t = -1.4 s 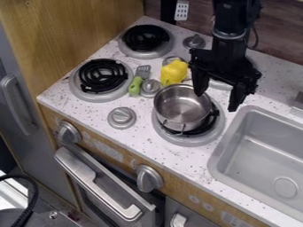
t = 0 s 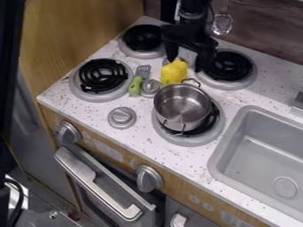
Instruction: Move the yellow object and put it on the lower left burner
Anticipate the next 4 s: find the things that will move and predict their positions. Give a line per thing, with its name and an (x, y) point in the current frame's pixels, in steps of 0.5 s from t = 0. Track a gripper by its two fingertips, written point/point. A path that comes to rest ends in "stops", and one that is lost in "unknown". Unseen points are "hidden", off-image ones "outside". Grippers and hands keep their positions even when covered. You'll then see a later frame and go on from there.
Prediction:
yellow bell pepper: (174, 73) (174, 72) (174, 72) (174, 72) (159, 69) (125, 63) (107, 67) (108, 67) (110, 67)
black robot gripper: (170, 62)/(197, 73) (167, 67)/(194, 76) (164, 72)/(190, 80) (161, 78)/(186, 83) (146, 76)/(170, 82) (111, 73)/(137, 77) (92, 74)/(120, 79) (93, 71)/(120, 75) (94, 64)/(120, 69)

